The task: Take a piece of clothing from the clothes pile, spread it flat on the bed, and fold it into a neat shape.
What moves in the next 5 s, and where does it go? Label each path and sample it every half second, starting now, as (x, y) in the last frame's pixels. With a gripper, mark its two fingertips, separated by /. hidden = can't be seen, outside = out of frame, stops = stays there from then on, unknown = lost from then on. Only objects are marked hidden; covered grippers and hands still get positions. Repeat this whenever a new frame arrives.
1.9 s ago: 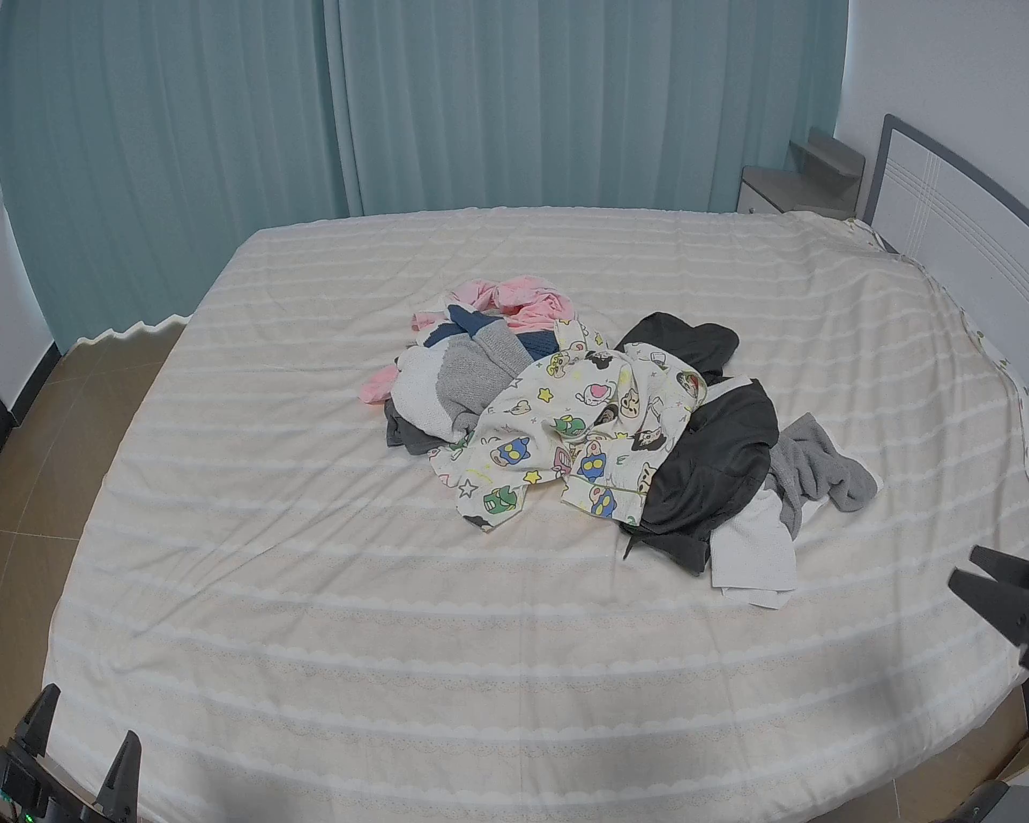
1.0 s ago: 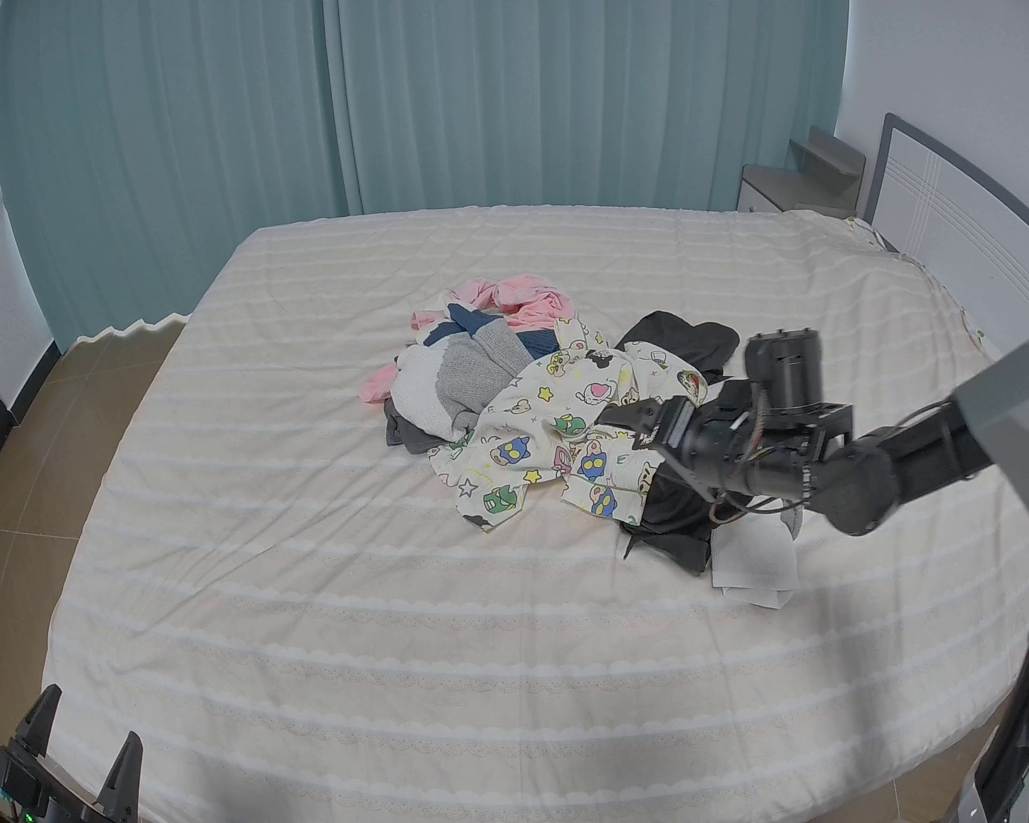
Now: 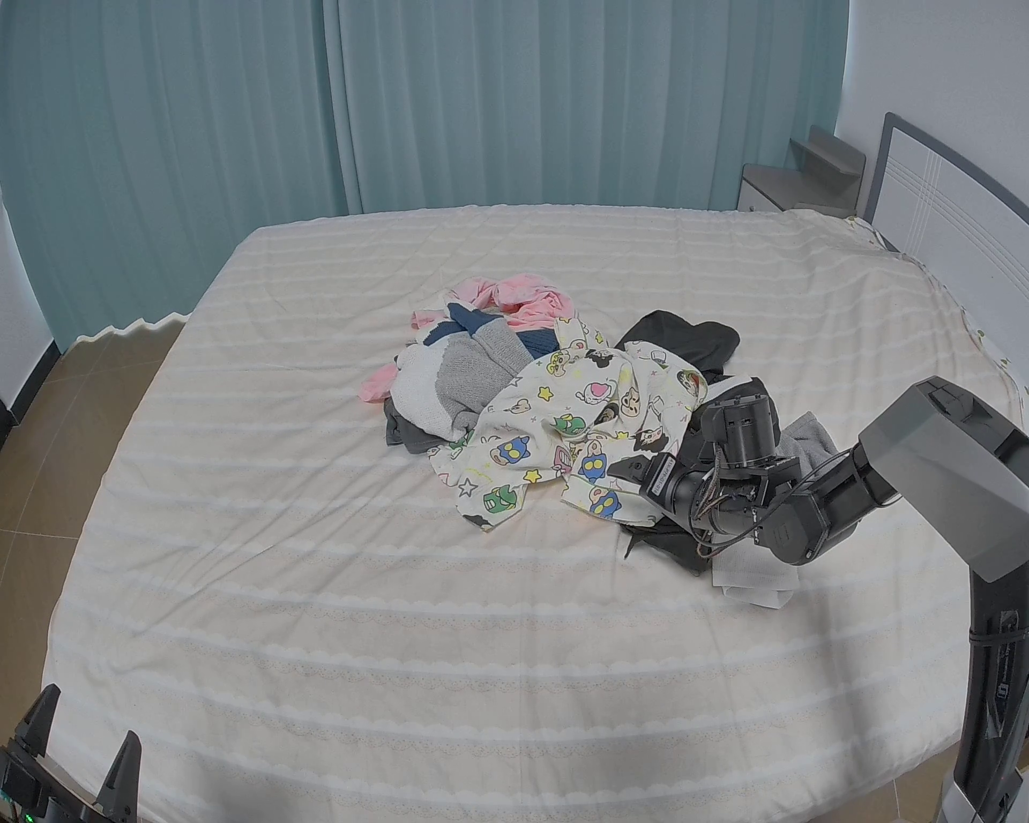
white cartoon-print pajama shirt: (572, 424) (572, 424) (572, 424) (572, 424) (572, 424) (571, 426) (581, 439) (592, 453) (603, 466) stops
robot's right gripper: (611, 463)/(663, 503) (623, 463)/(673, 503) (615, 450)/(666, 489) (585, 445)/(637, 482) (581, 431)/(635, 467) (611, 475)/(613, 476) (634, 497)/(636, 499) (694, 499)/(697, 501) (695, 523)/(708, 532) (635, 501)/(688, 543) (608, 495)/(665, 536)

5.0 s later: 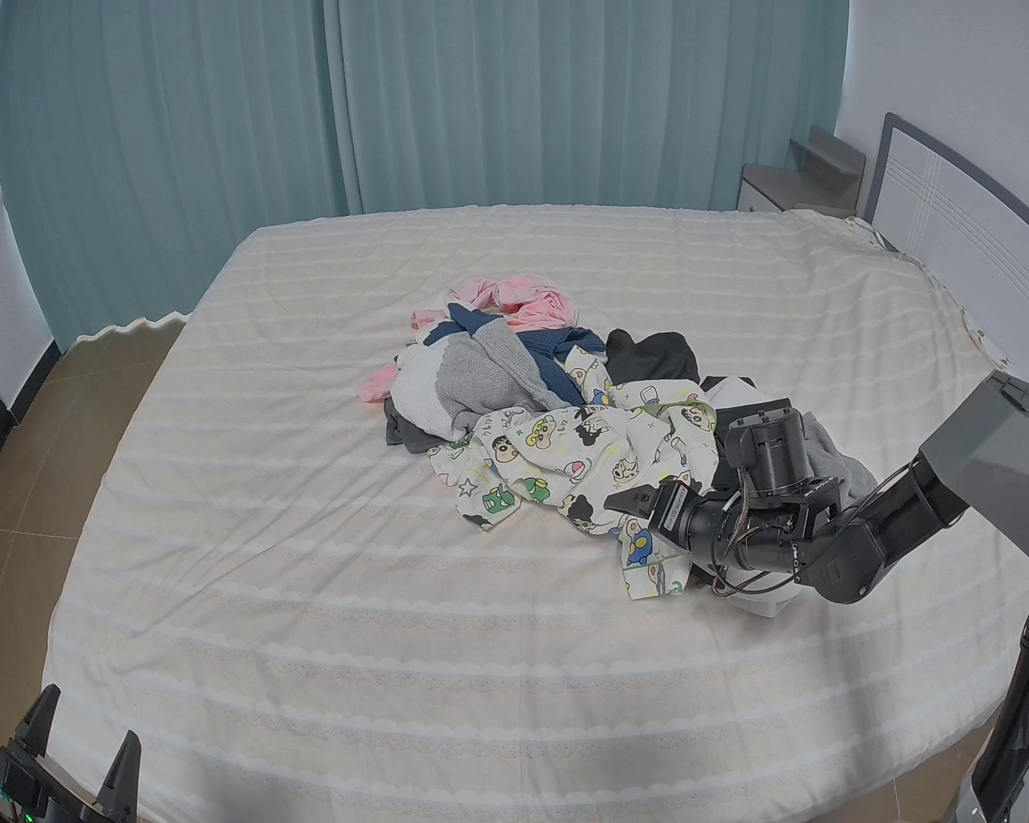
white cartoon-print pajama shirt: (597, 466) (594, 466) (593, 466) (594, 467) (594, 468) (593, 468) (592, 469) (595, 471) (598, 473) (612, 457) (579, 418)
robot's left gripper: (56, 693)/(129, 738) (56, 693)/(129, 738) (56, 693)/(129, 738) (56, 693)/(129, 738) (56, 693)/(129, 738) (56, 693)/(129, 738) (56, 693)/(129, 738) (55, 692)/(129, 738) outside/(32, 687) (86, 613)/(157, 743) (232, 641)/(289, 769)
robot's right gripper: (608, 495)/(665, 536) (594, 510)/(653, 547) (614, 520)/(678, 546) (631, 528)/(698, 547) (644, 536)/(709, 551) (617, 529)/(682, 543) (646, 546)/(649, 547) (655, 553)/(659, 554) (691, 503)/(695, 505) (683, 317)/(686, 321) (586, 84)/(590, 93)

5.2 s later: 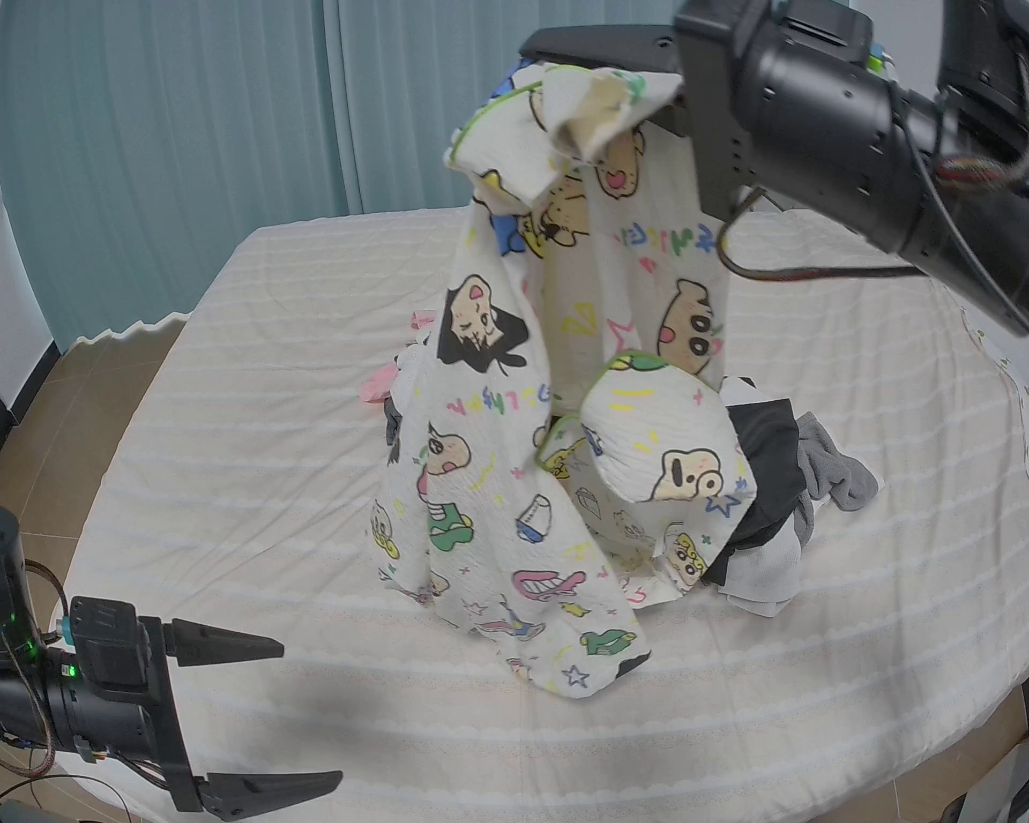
white cartoon-print pajama shirt: (561, 402) (515, 394) (469, 386) (483, 373) (493, 367) (508, 376) (530, 391) (518, 365) (498, 328) (482, 298) (481, 296)
robot's left gripper: (272, 651)/(326, 776) (364, 658)/(430, 763) (402, 604)/(508, 652) (423, 591)/(531, 629) (395, 566)/(501, 594) (405, 557)/(476, 574) (434, 560)/(440, 561) (320, 464)/(326, 464) (148, 298)/(153, 297) (77, 194)/(81, 191) (73, 205)/(77, 203)
robot's right gripper: (528, 17)/(532, 25) (426, 21)/(431, 28) (385, 30)/(390, 37) (402, 6)/(407, 13) (423, 13)/(427, 20) (440, 19)/(445, 26) (491, 50)/(496, 58) (640, 113)/(643, 119) (737, 77)/(740, 84) (802, 52)/(803, 59) (813, 55)/(815, 63)

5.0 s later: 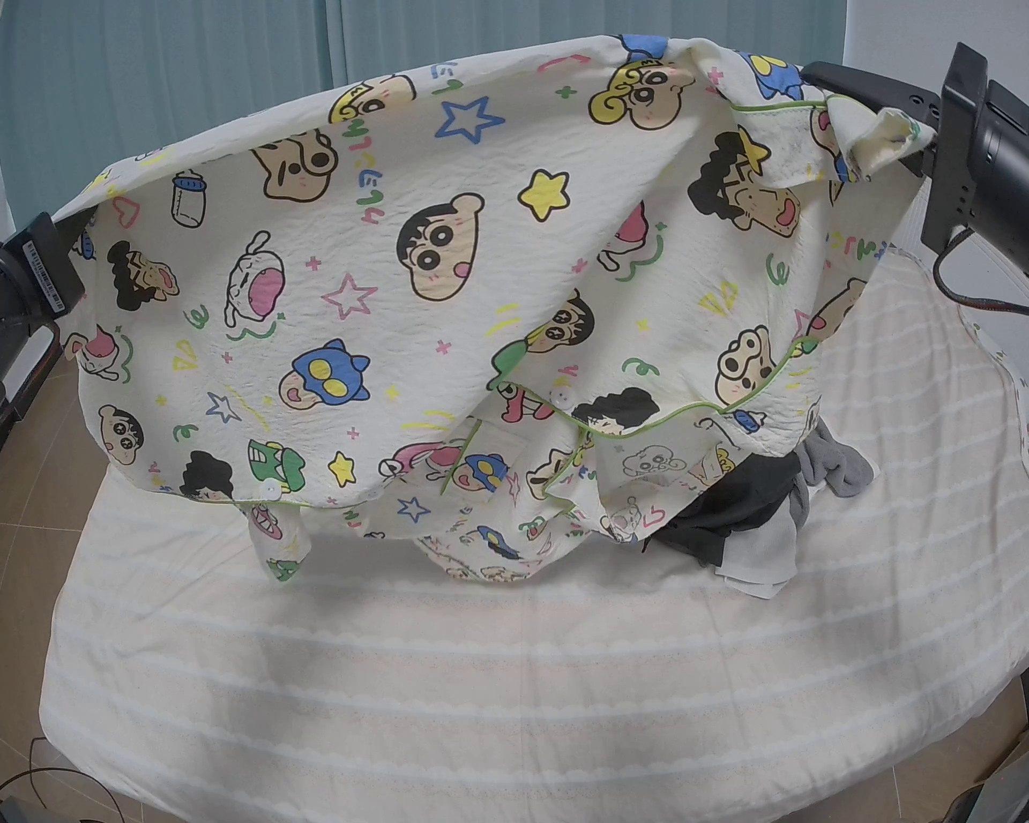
white cartoon-print pajama shirt: (481, 296) (477, 313) (472, 313) (468, 309) (466, 320) (469, 321) (479, 319) (498, 334) (527, 431) (539, 536) (531, 591)
robot's left gripper: (73, 205)/(77, 203) (72, 214)/(76, 211) (66, 220)/(70, 217) (57, 219)/(61, 216) (47, 225)/(51, 222) (45, 248)/(49, 245) (45, 263)/(49, 261) (35, 267)/(39, 264) (60, 399)/(64, 398) (108, 537)/(112, 537) (158, 535)/(163, 536)
robot's right gripper: (813, 55)/(815, 63) (818, 52)/(819, 59) (820, 61)/(821, 68) (821, 66)/(822, 74) (823, 65)/(824, 73) (825, 70)/(826, 77) (839, 71)/(840, 79) (877, 52)/(878, 60) (900, 96)/(900, 104) (842, 310)/(843, 315) (806, 374)/(808, 379)

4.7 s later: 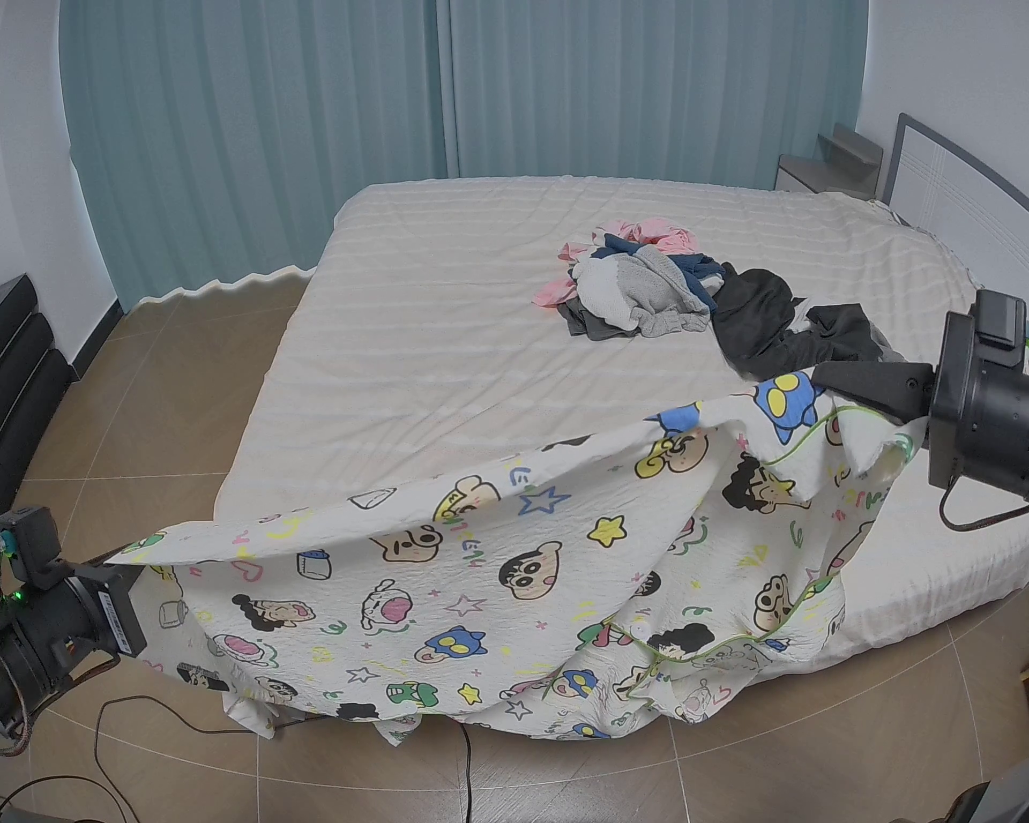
white cartoon-print pajama shirt: (539, 580) (526, 598) (514, 616) (503, 632) (495, 646) (490, 656) (487, 663) (483, 651) stops
robot's left gripper: (131, 553)/(135, 554) (182, 509)/(187, 509) (235, 472)/(239, 471) (269, 461)/(273, 461) (282, 485)/(286, 484) (289, 496)/(293, 495) (292, 509)/(296, 508) (243, 474)/(306, 454) (196, 454)/(255, 432) (209, 465)/(270, 450) (215, 553)/(280, 541)
robot's right gripper: (822, 357)/(824, 362) (793, 370)/(795, 374) (730, 365)/(733, 369) (662, 398)/(665, 401) (632, 422)/(635, 425) (628, 440)/(631, 442) (630, 457)/(633, 459) (626, 427)/(672, 471) (666, 421)/(704, 474) (654, 474)/(700, 521) (659, 512)/(710, 548)

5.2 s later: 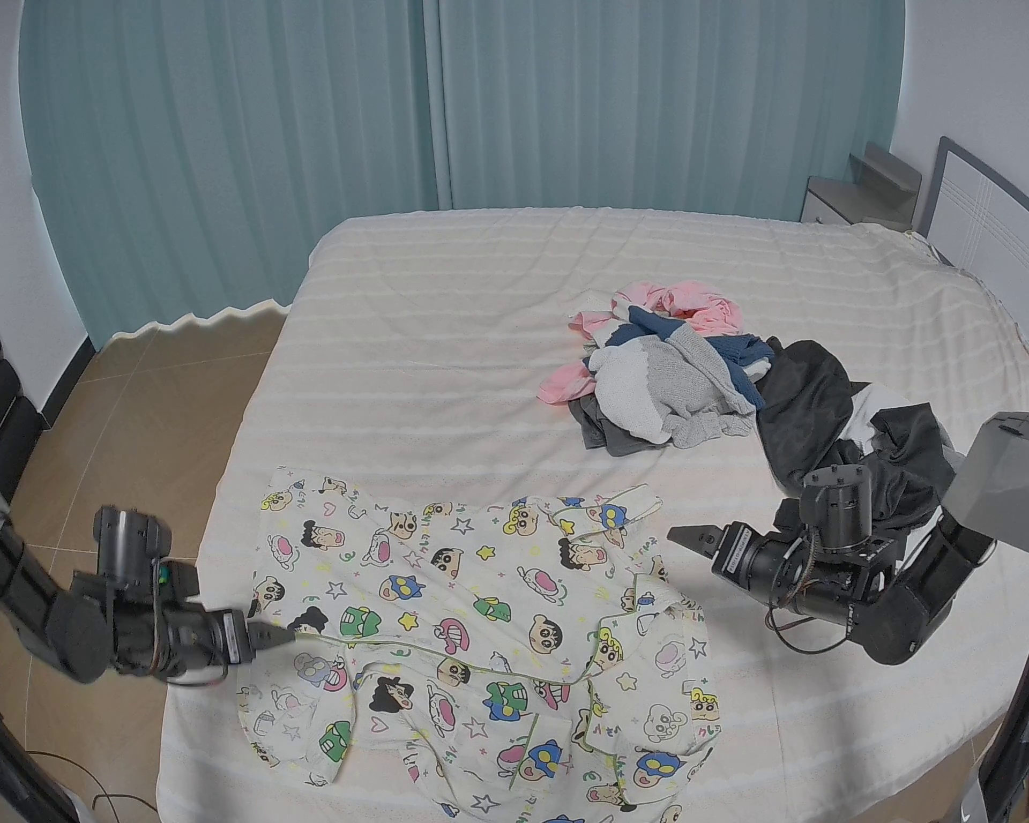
robot's left gripper: (224, 639)/(288, 631) (269, 753)/(324, 711) (286, 765)/(335, 706) (307, 776)/(355, 716) (310, 774)/(355, 712) (318, 776)/(363, 715) (320, 770)/(362, 707) (327, 738)/(338, 720) (308, 715)/(310, 712) (244, 646)/(246, 643) (209, 606)/(211, 603)
robot's right gripper: (671, 525)/(722, 559) (705, 528)/(751, 567) (718, 519)/(759, 565) (718, 506)/(754, 553) (714, 518)/(750, 563) (714, 519)/(750, 564) (716, 517)/(752, 562) (716, 516)/(752, 561) (717, 515)/(753, 560) stops

